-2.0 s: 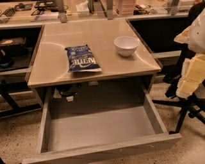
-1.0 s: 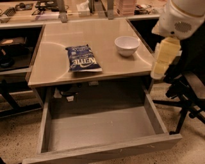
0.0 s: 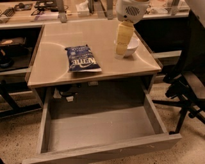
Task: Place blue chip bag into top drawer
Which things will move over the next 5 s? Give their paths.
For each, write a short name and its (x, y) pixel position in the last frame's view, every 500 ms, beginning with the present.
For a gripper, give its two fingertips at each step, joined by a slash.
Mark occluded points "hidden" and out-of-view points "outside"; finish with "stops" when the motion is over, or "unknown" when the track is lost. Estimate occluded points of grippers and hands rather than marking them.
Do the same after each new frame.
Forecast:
robot gripper with yellow fingers: (119, 57)/(119, 20) (109, 57)/(110, 22) (99, 58)/(100, 23) (90, 58)/(93, 26) (86, 61)/(88, 29) (82, 62)/(85, 32) (81, 63)/(84, 33) (79, 66)/(82, 36) (79, 67)/(82, 40) (79, 69)/(83, 45) (79, 69)/(82, 54)

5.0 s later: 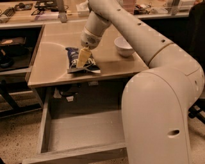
blue chip bag: (82, 61) (81, 61) (81, 61) (83, 62) (89, 65) (93, 72) (94, 79) (96, 90) (97, 102) (98, 115) (96, 123)
robot gripper with yellow fingers: (79, 69)/(82, 54) (79, 67)/(80, 59) (78, 66)/(80, 61) (80, 66)/(81, 61) (86, 67)/(87, 62) (90, 75)/(91, 70) (91, 82)/(92, 77) (93, 94)/(94, 88) (94, 105)/(95, 99) (95, 118)/(96, 112) (93, 126)/(94, 120)

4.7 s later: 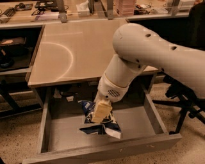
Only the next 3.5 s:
blue chip bag: (99, 119) (95, 125) (90, 126) (86, 124) (82, 126) stops
robot gripper with yellow fingers: (96, 122)/(96, 116) (92, 128)/(92, 122) (88, 128)/(88, 122) (84, 127)/(84, 121) (80, 128)/(81, 123) stops

